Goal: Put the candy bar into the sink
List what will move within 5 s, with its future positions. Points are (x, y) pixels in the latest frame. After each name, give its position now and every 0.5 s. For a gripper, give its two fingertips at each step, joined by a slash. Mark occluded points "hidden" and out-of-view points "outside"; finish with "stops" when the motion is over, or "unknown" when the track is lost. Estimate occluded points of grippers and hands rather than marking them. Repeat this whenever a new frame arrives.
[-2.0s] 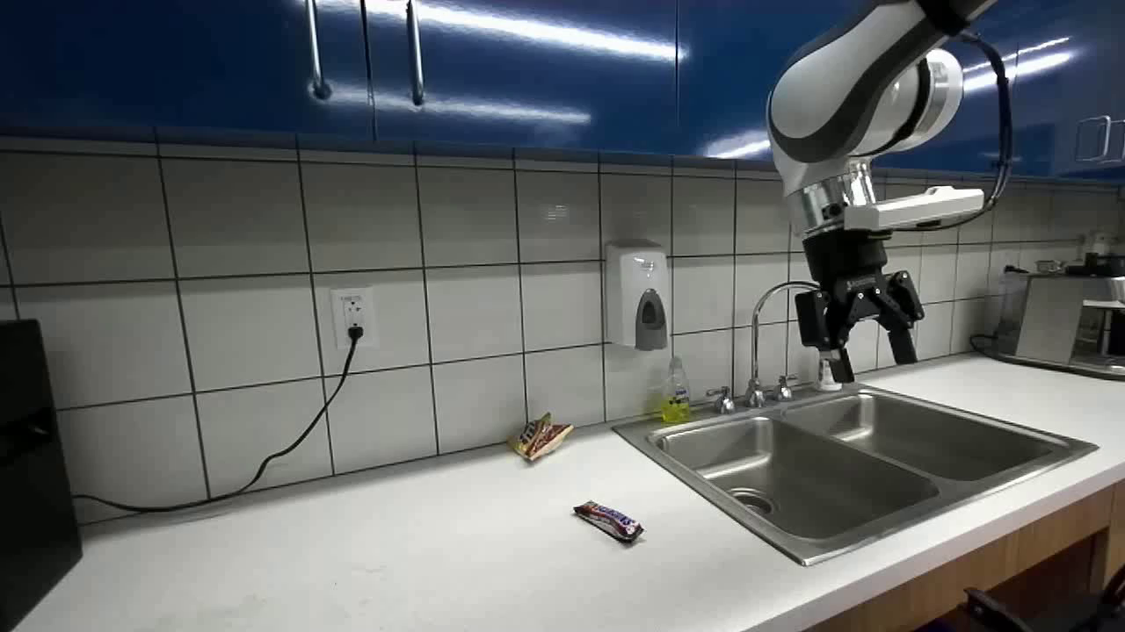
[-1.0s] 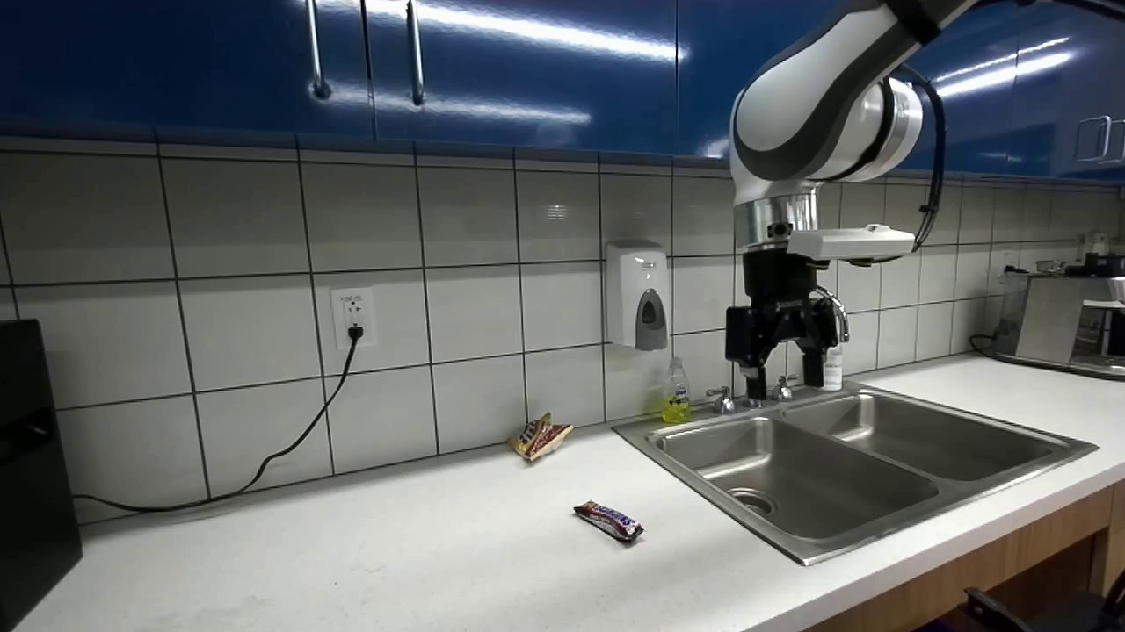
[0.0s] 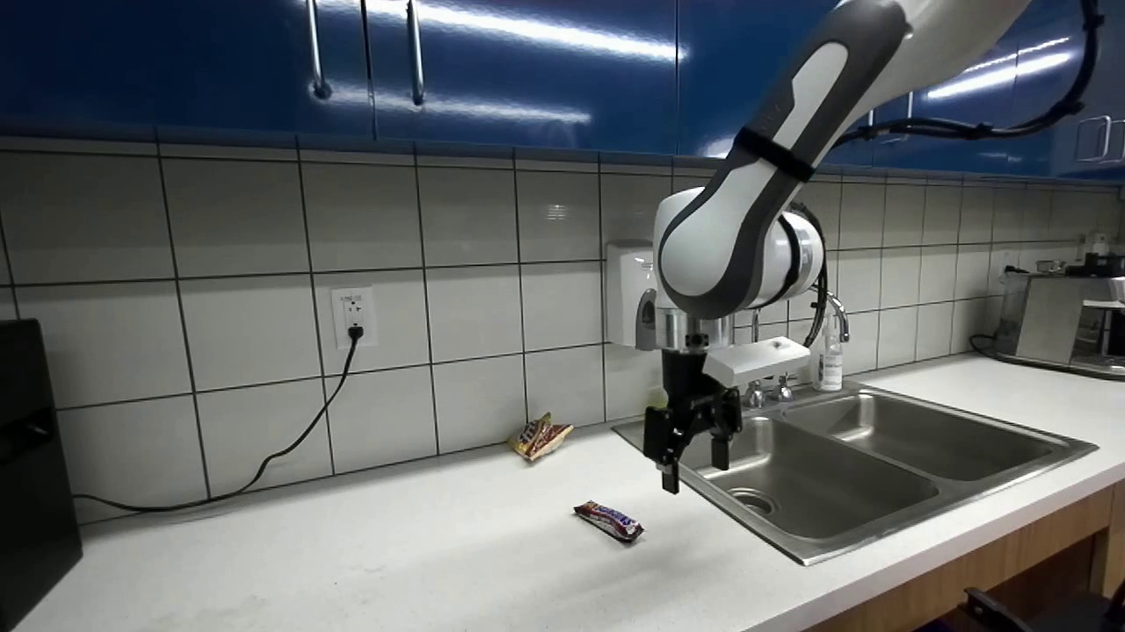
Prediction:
brown wrapped candy bar: (608, 521) (608, 521) (608, 521) (608, 521) (608, 521) (608, 521) (609, 521) (612, 519) (615, 512) (622, 488) (628, 465)
gripper: (717, 466)/(675, 489) (676, 478)/(635, 500) (653, 486)/(614, 507) (638, 493)/(599, 512) (635, 500)/(596, 520) (633, 504)/(594, 524) (631, 509)/(597, 526) (622, 523)/(611, 529) (621, 521)/(615, 524) (616, 494)/(609, 497) (629, 472)/(622, 474)

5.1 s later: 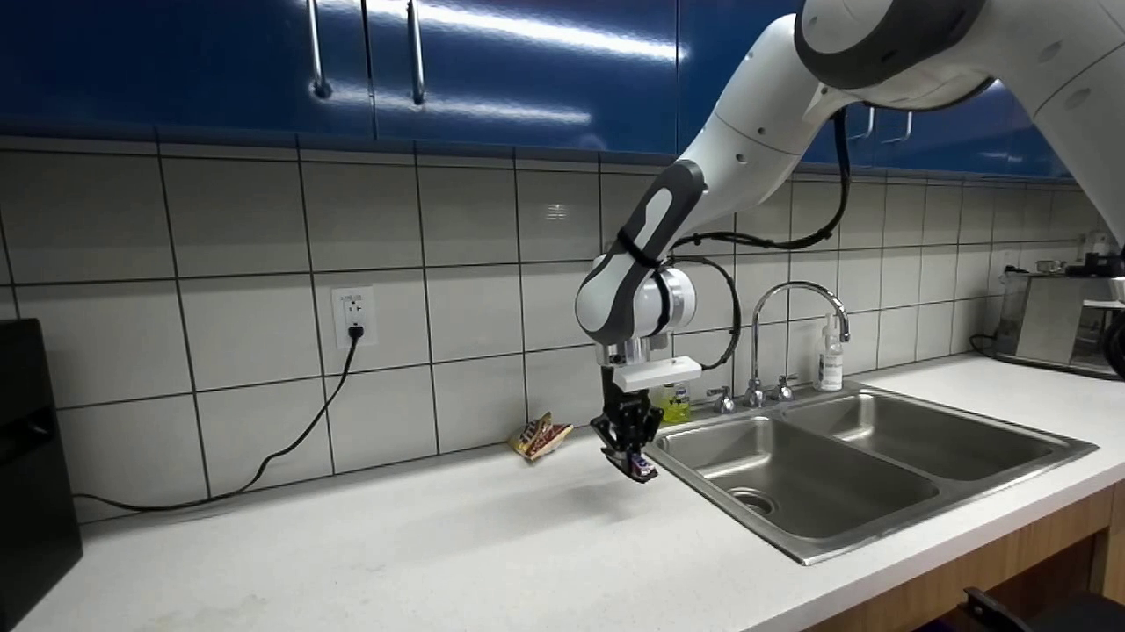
brown wrapped candy bar: (629, 462) (701, 447) (773, 432) (798, 455) (802, 486) (803, 505) (805, 521) (808, 527) stops
gripper: (636, 468)/(629, 470) (713, 443)/(706, 444) (780, 440)/(773, 441) (805, 464)/(797, 465) (808, 493)/(801, 494) (802, 511)/(794, 511) (813, 530)/(804, 530) (814, 535)/(806, 535) (814, 539)/(806, 540) stops

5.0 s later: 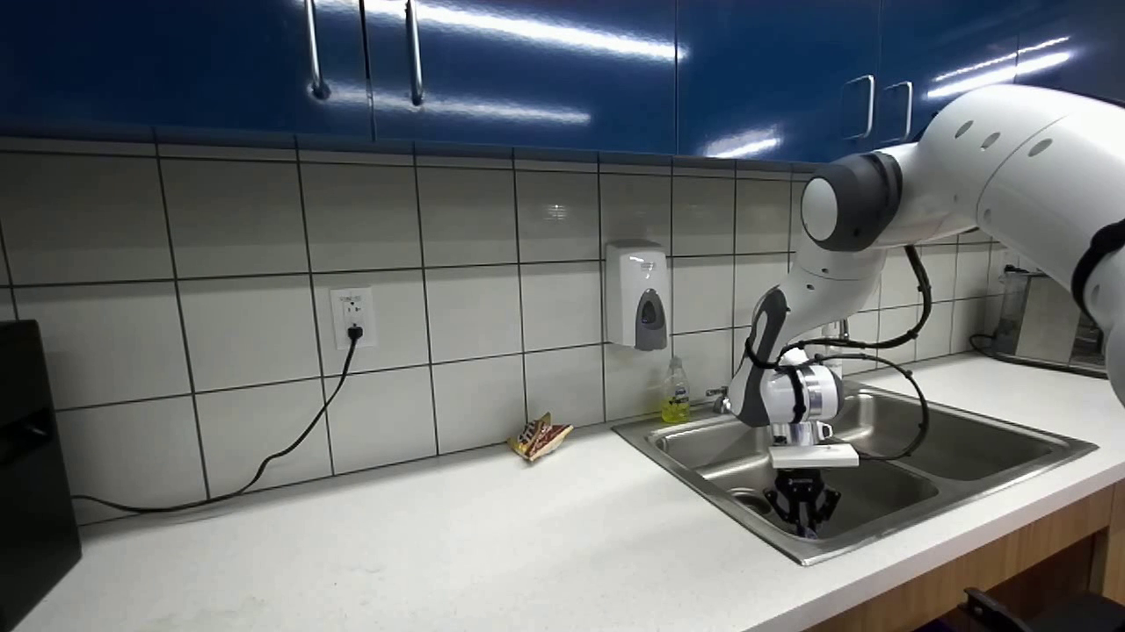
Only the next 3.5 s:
gripper: (814, 543)/(803, 544) (825, 534)/(786, 536) (822, 511)/(775, 513) (821, 490)/(776, 495) (822, 477)/(780, 486) (820, 459)/(778, 469) (845, 459)/(802, 471) (893, 471)/(848, 486)

